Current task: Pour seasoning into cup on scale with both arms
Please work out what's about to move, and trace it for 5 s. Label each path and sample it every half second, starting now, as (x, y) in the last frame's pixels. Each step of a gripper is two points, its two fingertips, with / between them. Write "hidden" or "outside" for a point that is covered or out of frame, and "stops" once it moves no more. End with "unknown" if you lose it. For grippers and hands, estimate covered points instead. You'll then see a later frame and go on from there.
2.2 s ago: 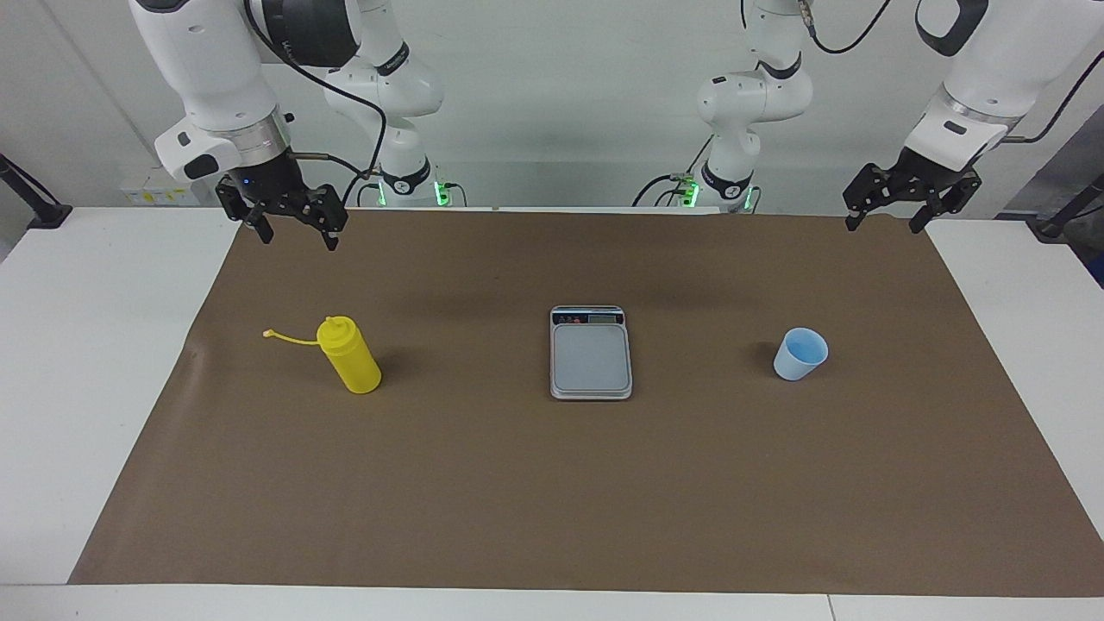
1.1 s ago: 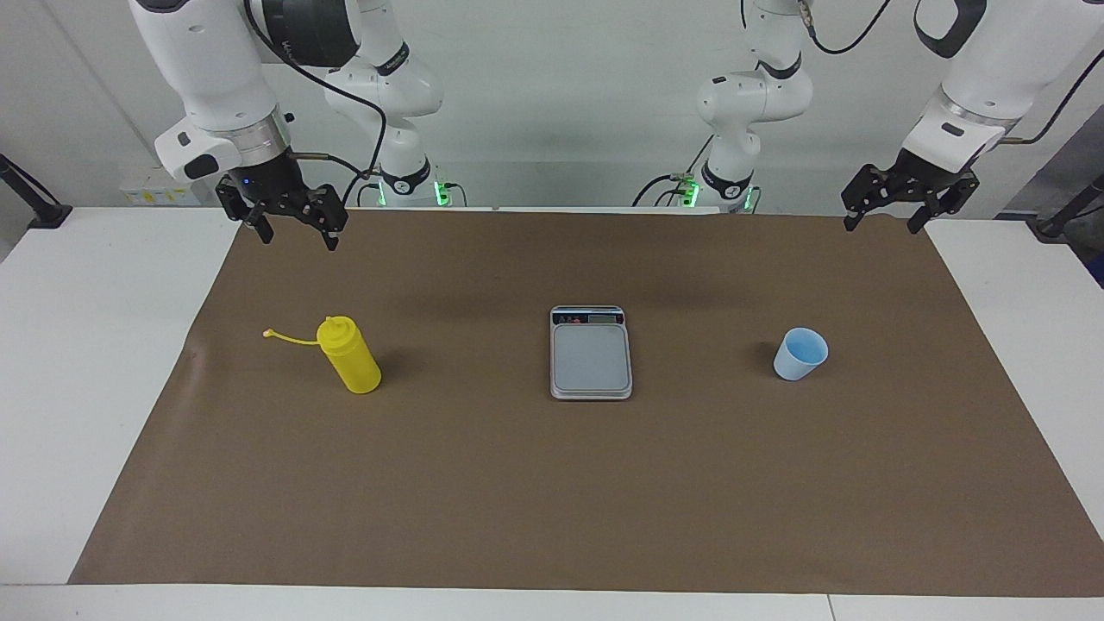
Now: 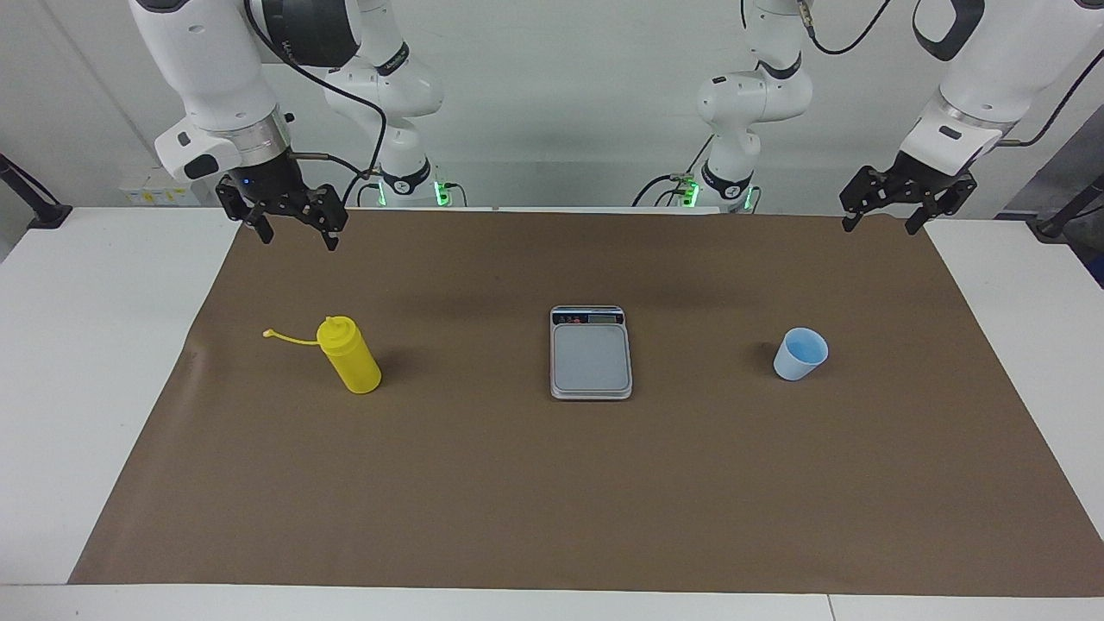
blue plastic cup: (800, 354) (800, 354) (800, 354) (800, 354) (800, 354) (800, 354) (800, 354) (819, 342) (808, 336) (705, 331) (653, 331)
robot's left gripper: (851, 226)/(910, 227) (849, 230)/(908, 232) (840, 249)/(896, 250) (844, 279)/(895, 276) (817, 327)/(863, 321) (807, 342)/(851, 336) (804, 353)/(829, 349) (827, 343)/(829, 343) (812, 332)/(813, 332) (711, 328)/(713, 328) (637, 335)/(639, 334)

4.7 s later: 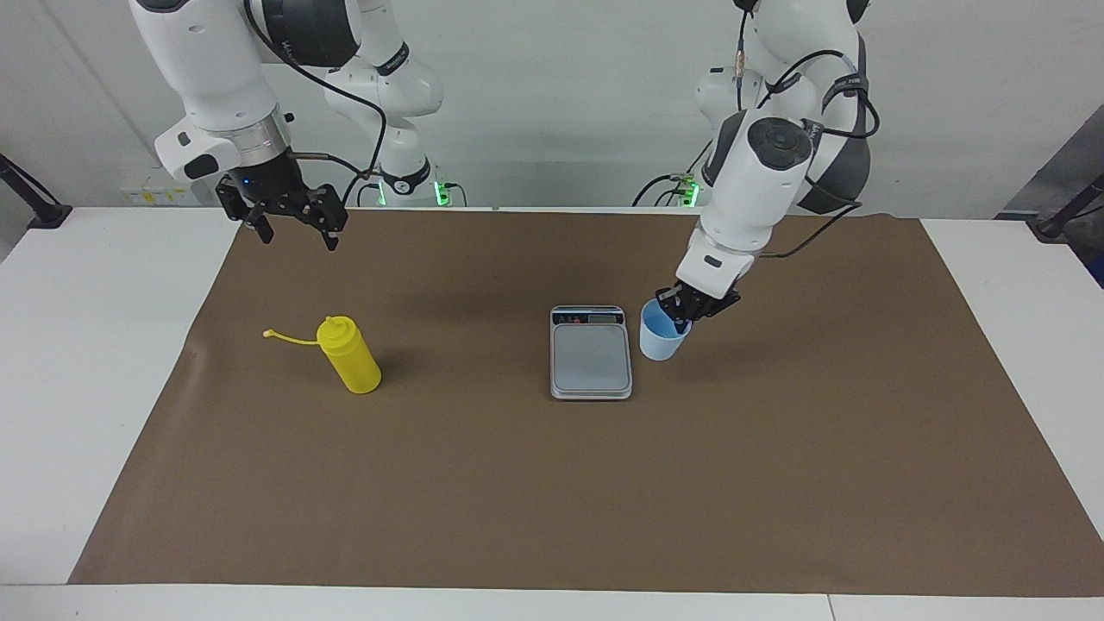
blue plastic cup: (662, 330) (649, 331) (599, 336) stops
robot's left gripper: (680, 328)/(682, 327) (622, 338)/(623, 337) (607, 332)/(609, 332) (607, 334)/(608, 334) (596, 336)/(619, 333) (637, 341)/(685, 333) (715, 331)/(766, 325) (798, 292)/(854, 292) (841, 257)/(899, 258) (848, 255)/(906, 255) (860, 228)/(920, 228)
robot's right gripper: (270, 238)/(330, 245) (270, 238)/(330, 245) (269, 238)/(330, 245) (269, 238)/(330, 245) (269, 238)/(330, 245) (269, 238)/(329, 245) (256, 248)/(317, 254) (229, 264)/(292, 259) (227, 293)/(286, 272) (266, 324)/(312, 293) (292, 347)/(331, 315)

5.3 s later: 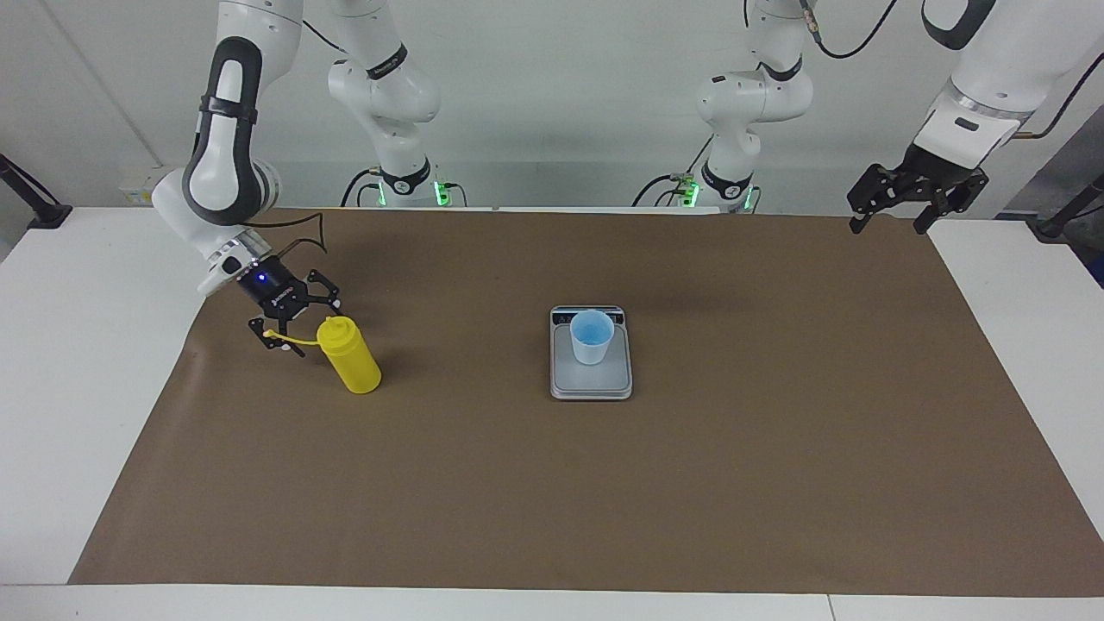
yellow squeeze bottle: (348, 355) (348, 355) (348, 355) (347, 357) (346, 362) (364, 368) (425, 365) (465, 363) (475, 361) (491, 356) (499, 353)
robot's right gripper: (303, 353)/(341, 321) (323, 363)/(362, 329) (336, 375)/(375, 342) (341, 383)/(371, 358) (343, 386)/(364, 369) (372, 394)/(393, 375) (417, 391)/(436, 371) (462, 385)/(473, 368) (472, 381)/(476, 366) (486, 378)/(481, 366) (494, 372)/(488, 359)

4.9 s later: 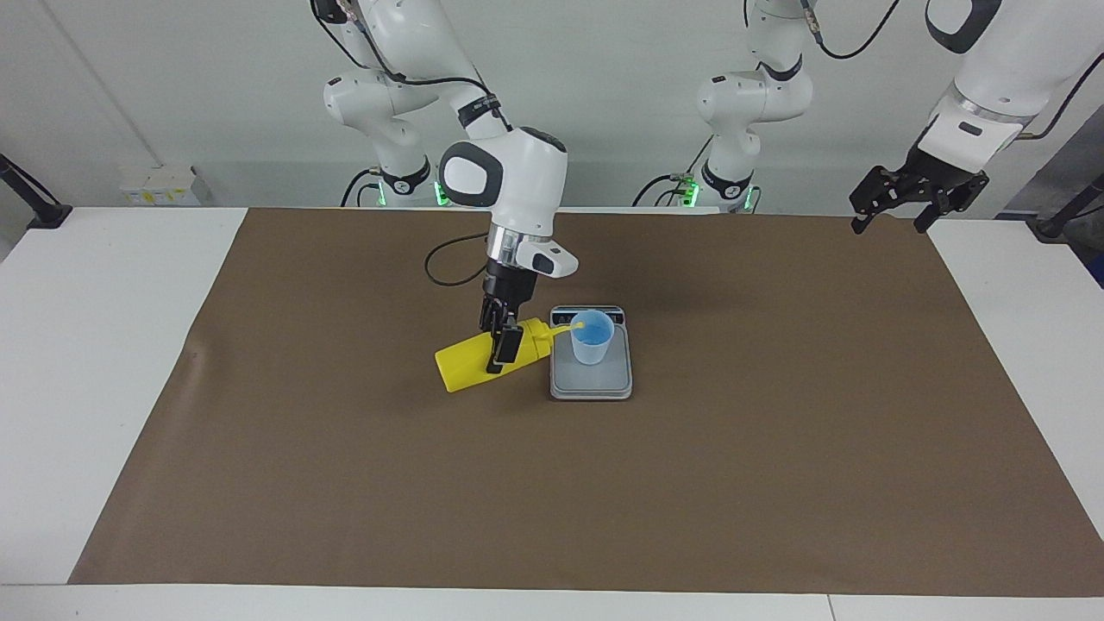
yellow squeeze bottle: (495, 354) (512, 350) (523, 343) (526, 339) (526, 338) (526, 338) (523, 339) (517, 339) (489, 332) (465, 343) (449, 340)
robot's right gripper: (494, 373)/(488, 360) (511, 370)/(503, 358) (519, 362)/(510, 352) (525, 358)/(514, 348) (522, 357)/(512, 349) (521, 357)/(511, 349) (517, 358)/(509, 350) (496, 355)/(495, 346) (481, 352)/(488, 343) (447, 366)/(466, 356) (430, 364)/(454, 354)

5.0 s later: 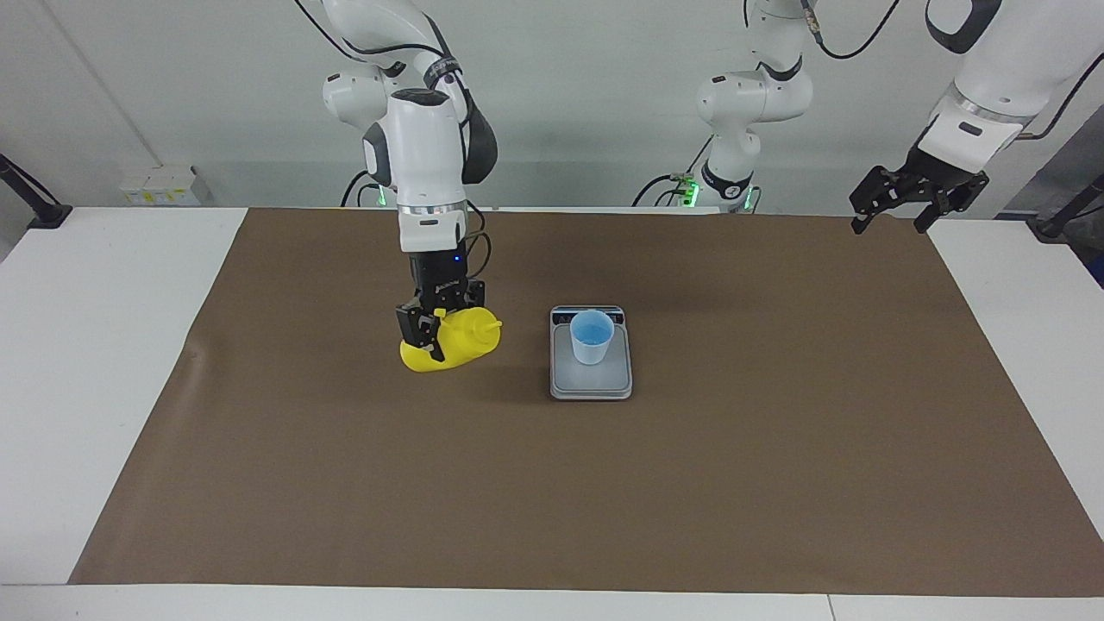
yellow squeeze bottle: (450, 340) (435, 341) (398, 344) (361, 344) (334, 343) (330, 347) (332, 350) (333, 352) (335, 359) stops
robot's right gripper: (431, 364)/(454, 353) (414, 366)/(440, 357) (391, 370)/(416, 357) (357, 368)/(381, 354) (332, 366)/(355, 351) (333, 372)/(355, 358) (334, 373)/(355, 358) (337, 379)/(358, 365) (337, 380)/(357, 366) (331, 382)/(363, 361) (316, 382)/(359, 354)

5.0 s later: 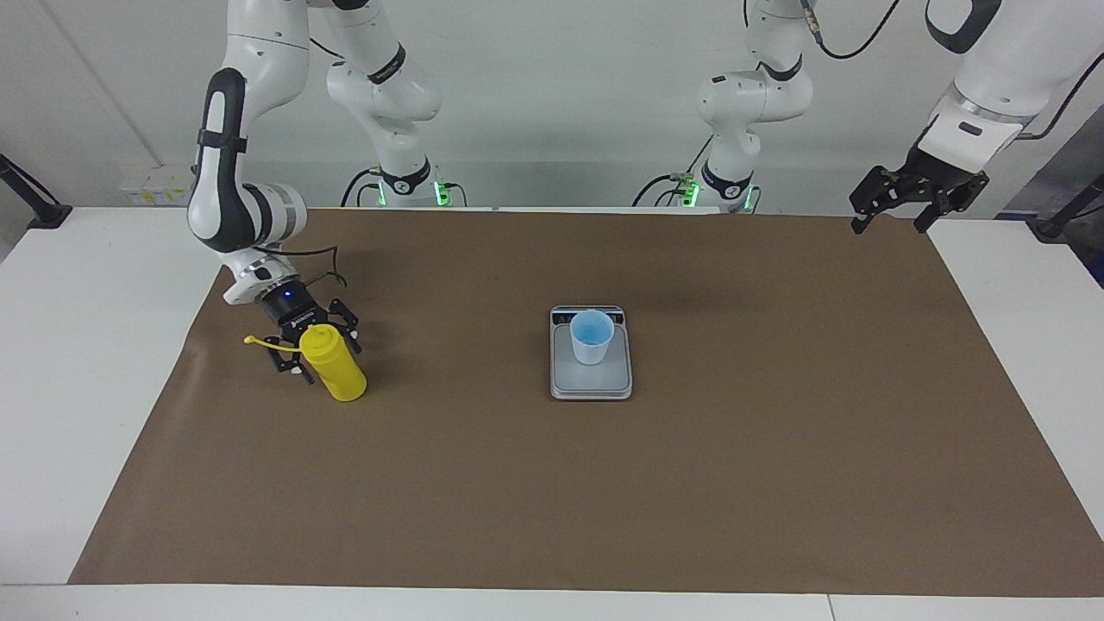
robot's right gripper: (316, 382)/(359, 354) (308, 377)/(351, 349) (292, 365)/(330, 338) (248, 361)/(288, 332) (207, 354)/(252, 319) (221, 334)/(273, 298) (251, 298)/(315, 273) (288, 269)/(352, 259) (285, 255)/(346, 251) (257, 233)/(318, 233) (258, 241)/(318, 247)

